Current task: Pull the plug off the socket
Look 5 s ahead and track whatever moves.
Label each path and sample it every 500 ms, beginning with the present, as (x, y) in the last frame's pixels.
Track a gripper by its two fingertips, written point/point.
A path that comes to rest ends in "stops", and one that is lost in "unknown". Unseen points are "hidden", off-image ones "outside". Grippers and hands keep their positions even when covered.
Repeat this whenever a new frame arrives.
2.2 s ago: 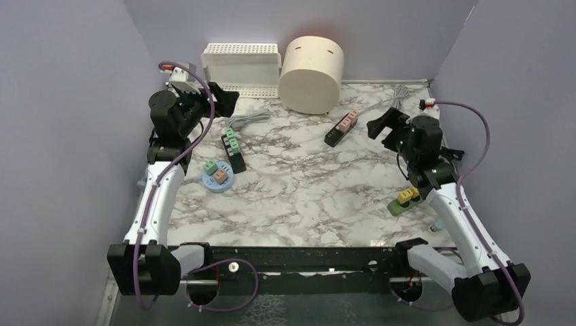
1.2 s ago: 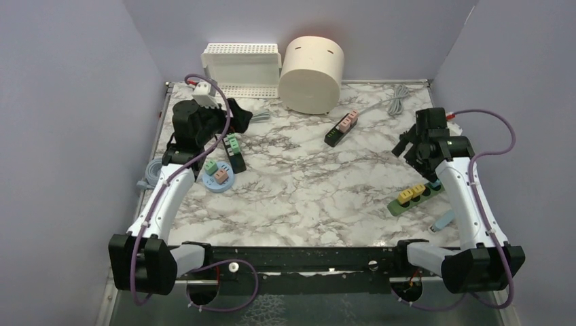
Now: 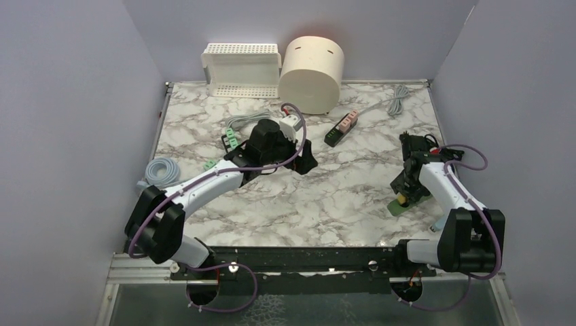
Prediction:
green power strip: (416, 198) (402, 178) (398, 164) (399, 160) (399, 158) (399, 155) (393, 146) (391, 142) (389, 136) (382, 139) (379, 147)
yellow plug: (402, 197) (393, 186) (391, 179) (392, 177) (392, 175) (392, 172) (388, 165) (387, 160) (386, 154) (369, 157) (346, 171)
yellow plug: hidden hidden hidden hidden hidden (401, 157) (394, 150) (391, 147) (389, 141) hidden hidden
teal plug: hidden hidden (411, 146) (410, 145) (410, 142) (412, 138) (404, 127) (399, 121) (398, 116) (402, 122) (404, 137)
black power cord: (445, 152) (425, 128) (410, 117) (408, 116) (405, 116) (401, 114) (392, 110) (388, 109) (390, 107) (384, 109) (386, 116)
robot's left gripper: (299, 153)/(318, 164) (350, 180)/(366, 193) (368, 182)/(383, 192) (374, 189)/(389, 197) (382, 190)/(385, 191) (382, 185)/(387, 186) (378, 181)/(382, 181) (377, 181)/(381, 182) (379, 176)/(382, 176) (371, 169)/(374, 169) (355, 160)/(358, 160)
robot's right gripper: (399, 193)/(409, 202) (390, 181)/(397, 187) (386, 174)/(392, 179) (385, 172)/(391, 176) (385, 172)/(391, 176) (386, 167)/(393, 171) (379, 163)/(385, 166) (381, 165)/(387, 167) (380, 159)/(386, 161) (362, 157)/(369, 158) (332, 183)/(336, 180)

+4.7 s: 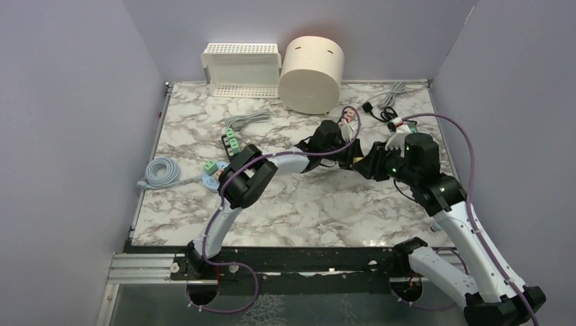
green power strip: (382, 144) (376, 149) (371, 154) (369, 154) (368, 154) (367, 153) (366, 149) stops
yellow plug: (359, 163) (338, 177) (316, 191) (310, 195) stops
teal plug: (409, 129) (401, 142) (392, 156) (388, 159) (386, 159) (386, 158) (383, 152) (383, 150) stops
black power cord: (383, 113) (388, 119) (394, 125) (396, 127) (396, 127) (396, 127) (391, 120) stops
robot's left gripper: (368, 169)/(372, 169) (346, 156)/(349, 158) (343, 156)/(345, 159) (339, 155)/(341, 158) (338, 154)/(340, 157) (337, 153)/(339, 157) (334, 154)/(337, 157) (337, 153)/(341, 156) stops
robot's right gripper: (354, 165)/(361, 164) (322, 194)/(326, 190) (309, 200)/(314, 197) (304, 203)/(308, 201) (301, 188)/(316, 181) (330, 164)/(351, 163) (339, 160)/(350, 178) (364, 155)/(363, 178) (363, 150)/(363, 169) (363, 151)/(363, 156) (365, 149)/(366, 155)

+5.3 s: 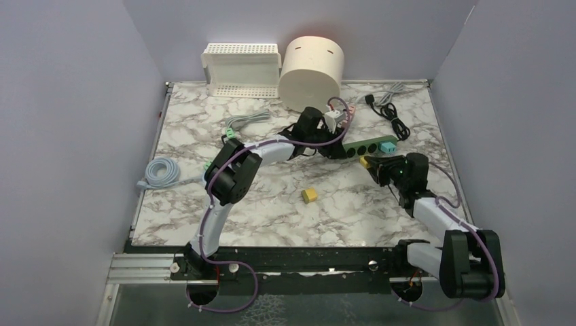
yellow plug: (366, 162) (361, 149) (343, 170) (331, 196) (332, 194) (334, 187) stops
robot's right gripper: (367, 158)/(367, 164) (361, 145)/(364, 150) (344, 175)/(348, 175) (330, 196)/(334, 196) (330, 194)/(334, 194) (330, 186)/(337, 186) (332, 179)/(347, 177) (381, 136)/(399, 150) (386, 146)/(390, 166) (387, 141)/(388, 158) (385, 137)/(385, 151)

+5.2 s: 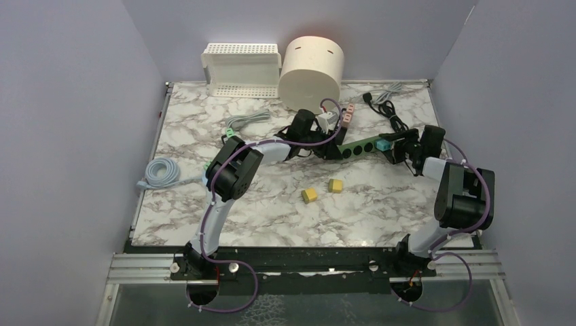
green power strip: (365, 146) (365, 147) (370, 144) (371, 136) (369, 137) (370, 133) (366, 128) (357, 129) (355, 117) (368, 110) (389, 126)
teal plug: (383, 144) (383, 144) (387, 143) (386, 132) (385, 131) (386, 127) (380, 119) (367, 117) (359, 128) (379, 129) (402, 132)
black power cord: (388, 113) (388, 113) (388, 112) (383, 106) (383, 106) (382, 106) (377, 102) (365, 97) (361, 89) (368, 87) (382, 100)
robot's left gripper: (338, 154)/(342, 157) (338, 156)/(342, 158) (343, 155)/(346, 157) (344, 154)/(348, 155) (343, 157)/(347, 158) (347, 156)/(351, 157) (347, 159)/(350, 160) (350, 162)/(353, 164) (354, 157)/(357, 158) (355, 141)/(359, 142) (378, 157)/(382, 158)
robot's right gripper: (381, 135)/(382, 149) (379, 141)/(380, 147) (386, 136)/(387, 142) (384, 128)/(387, 133) (381, 129)/(382, 134) (383, 124)/(387, 128) (370, 116)/(374, 118) (361, 118)/(366, 119) (365, 122)/(372, 123) (355, 136)/(361, 136) (402, 133)/(409, 135)

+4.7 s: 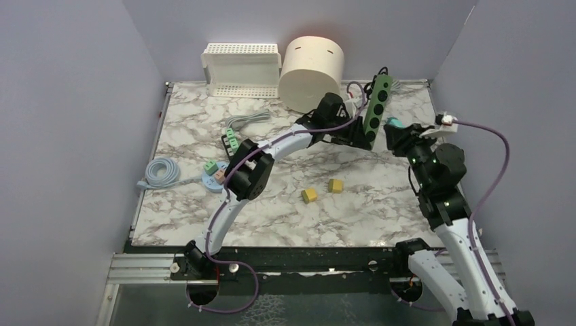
green power strip: (375, 111) (398, 137) (400, 148) (399, 153) stops
teal plug: (394, 124) (407, 137) (400, 137) (373, 144) (333, 153) (320, 171) (312, 178) stops
black power cord: (373, 87) (389, 108) (393, 113) stops
robot's left gripper: (366, 145)/(370, 146) (379, 165)/(383, 166) (375, 166)/(382, 168) (350, 136)/(362, 138) (296, 116)/(315, 116) (284, 126)/(304, 125) (282, 127)/(302, 127) (281, 129)/(301, 128) (280, 129)/(301, 128) (280, 130)/(301, 130) (281, 138)/(300, 137)
robot's right gripper: (387, 125)/(394, 126) (401, 136)/(408, 139) (394, 137)/(401, 139) (362, 142)/(368, 141) (330, 155)/(332, 154) (317, 174)/(321, 173) (310, 178)/(314, 178) (309, 179)/(316, 177) (310, 164)/(321, 161) (334, 115)/(353, 115) (340, 115)/(356, 116)

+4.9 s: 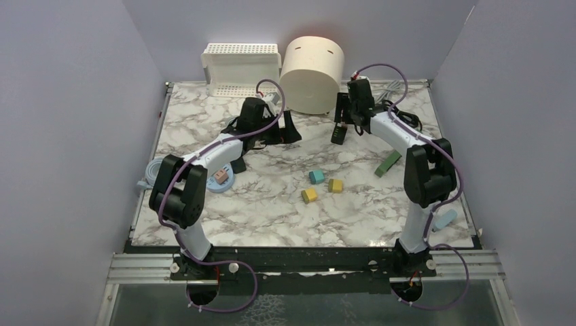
black power strip: (341, 125) (342, 126) (342, 127) (344, 129) (343, 129) (343, 129) (339, 128) (332, 125) (331, 126) (327, 125) (325, 127)
pink plug: hidden hidden hidden hidden hidden (343, 117) (331, 132) (304, 163) (278, 190) (276, 194) (282, 203)
bundled grey cord: (388, 92) (388, 92) (388, 92) (386, 92) hidden hidden hidden (375, 91) (373, 91) stops
robot's left gripper: (281, 138)/(300, 137) (282, 137)/(301, 136) (287, 139)/(306, 138) (316, 138)/(334, 138) (328, 141)/(344, 140) (338, 138)/(343, 137) (335, 137)/(340, 136) (331, 139)/(335, 138) (326, 139)/(331, 139) (321, 138)/(326, 137) (319, 140)/(323, 139)
robot's right gripper: (339, 116)/(356, 118) (341, 120)/(356, 121) (345, 120)/(349, 121) (346, 125)/(351, 126) (344, 122)/(349, 123) (346, 119)/(352, 121) (338, 132)/(343, 132) (302, 167)/(306, 166) (278, 188)/(282, 187) (276, 195)/(281, 194) (282, 203)/(288, 201)

